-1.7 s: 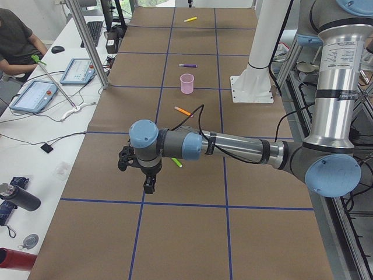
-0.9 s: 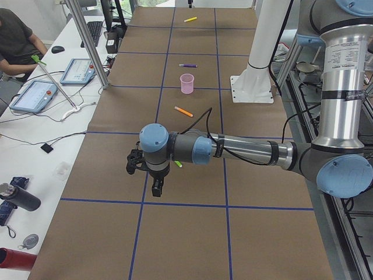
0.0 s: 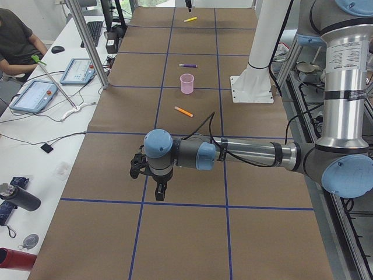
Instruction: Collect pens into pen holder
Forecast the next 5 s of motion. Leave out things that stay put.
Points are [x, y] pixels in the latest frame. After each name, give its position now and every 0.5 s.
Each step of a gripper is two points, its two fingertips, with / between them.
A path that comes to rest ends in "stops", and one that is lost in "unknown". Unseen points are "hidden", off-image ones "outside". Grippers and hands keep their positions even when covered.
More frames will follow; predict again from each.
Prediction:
robot's right gripper: [190, 12]/[188, 7] [191, 15]/[188, 10] [192, 16]/[189, 11] [192, 17]/[189, 12] [192, 19]/[189, 15] [192, 20]/[189, 16] [190, 21]/[187, 17] [190, 21]/[188, 18] [191, 22]/[188, 19] stops

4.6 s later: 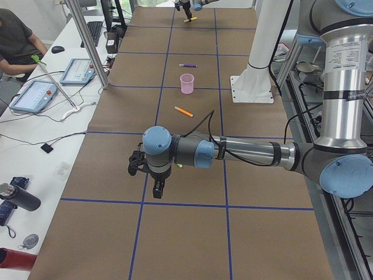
yellow pen: [191, 19] [189, 20] [186, 21] [179, 23] [176, 34] [176, 48] [178, 58] [178, 65] [178, 70] [180, 73] [182, 75]
robot's left gripper: [160, 194]/[164, 174] [160, 194]/[164, 174] [159, 193]/[164, 173] [157, 189]/[163, 169] [155, 187]/[162, 168] [155, 186]/[161, 166] [154, 184]/[161, 165] [154, 184]/[161, 165] [154, 184]/[161, 165] [152, 180]/[159, 161] [150, 162]/[156, 145]
robot's right gripper: [191, 22]/[189, 20] [190, 22]/[189, 21] [185, 21]/[185, 20] [177, 22]/[177, 21] [174, 35]/[175, 34] [174, 53]/[175, 52] [176, 60]/[176, 59] [177, 67]/[177, 66] [176, 72]/[176, 71] [179, 74]/[179, 73] [180, 73]/[180, 72]

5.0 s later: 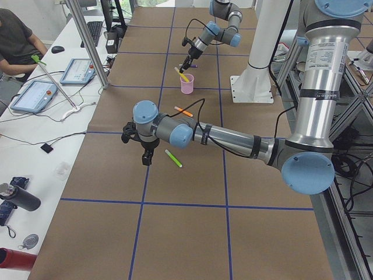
yellow pen: [182, 75] [183, 77] [185, 80] [186, 82] [186, 82] [186, 82] [186, 82] [186, 82] [186, 82] [186, 82] hidden
green pen: [174, 158] [174, 158] [174, 158] [174, 158] [174, 158] [174, 158] [174, 158] [173, 158] [173, 159] [173, 150] [174, 125]
robot's left gripper: [150, 163]/[156, 146] [155, 146]/[162, 131] [159, 152]/[171, 140] [162, 157]/[175, 148] [164, 158]/[177, 150] [164, 159]/[175, 152] [165, 158]/[173, 153] [166, 158]/[173, 154] [167, 158]/[173, 155] [170, 156]/[172, 155] [168, 133]/[170, 132]
robot's right gripper: [180, 74]/[180, 72] [182, 67]/[182, 62] [178, 51]/[180, 48] [178, 42]/[179, 39] [178, 39]/[179, 35] [178, 39]/[179, 34] [178, 38]/[178, 34] [178, 38]/[178, 34] [178, 38]/[178, 34] [177, 37]/[178, 33] [176, 35]/[177, 31]

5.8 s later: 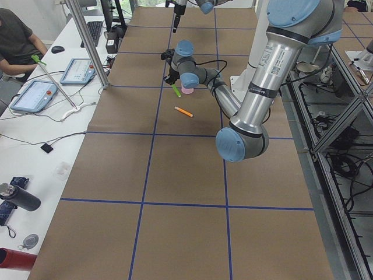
green pen: [175, 88] [178, 83] [181, 77] [184, 72] [186, 76] [188, 79] [188, 80] [188, 80] [188, 80] hidden hidden
robot's left gripper: [170, 85]/[172, 84] [177, 65]/[179, 64] [180, 65]/[182, 65] [181, 65]/[182, 65] [182, 65]/[184, 65] [182, 68]/[184, 68] [180, 66]/[188, 65] [174, 63]/[182, 61] [169, 80]/[175, 75] [166, 92]/[175, 82] [171, 97]/[178, 87]
robot's right gripper: [174, 34]/[175, 30] [174, 34]/[175, 30] [173, 35]/[175, 31] [173, 36]/[175, 32] [173, 36]/[174, 32] [173, 36]/[174, 32] [173, 36]/[174, 32] [173, 38]/[175, 33] [177, 48]/[180, 43] [184, 59]/[186, 53] [185, 61]/[186, 55]

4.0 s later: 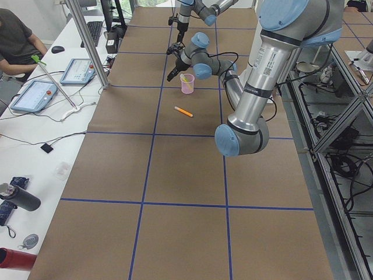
robot's left gripper: [169, 80]/[175, 75] [167, 93]/[175, 83] [171, 97]/[179, 87] [173, 100]/[180, 89] [173, 99]/[180, 88] [173, 99]/[180, 88] [173, 99]/[180, 88] [173, 99]/[180, 88] stops
robot's right gripper: [178, 49]/[180, 43] [185, 59]/[186, 53] [185, 61]/[186, 55] [185, 64]/[185, 58] [185, 68]/[186, 63] [185, 68]/[186, 64] [185, 67]/[186, 65] [185, 66]/[185, 64] [182, 62]/[182, 61] [182, 65]/[181, 64] [181, 67]/[181, 66]

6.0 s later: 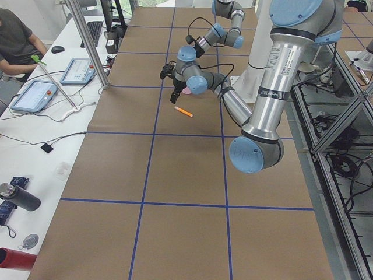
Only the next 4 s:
robot's left gripper: [174, 103]/[180, 92] [173, 104]/[180, 93] [173, 106]/[179, 95] [171, 105]/[178, 95] [174, 107]/[182, 99] [178, 111]/[185, 104] [178, 112]/[184, 106] stops
robot's right gripper: [179, 70]/[179, 69] [181, 71]/[180, 69] [182, 68]/[181, 64] [181, 61]/[180, 56] [174, 51]/[174, 46] [174, 42]/[175, 38] stops

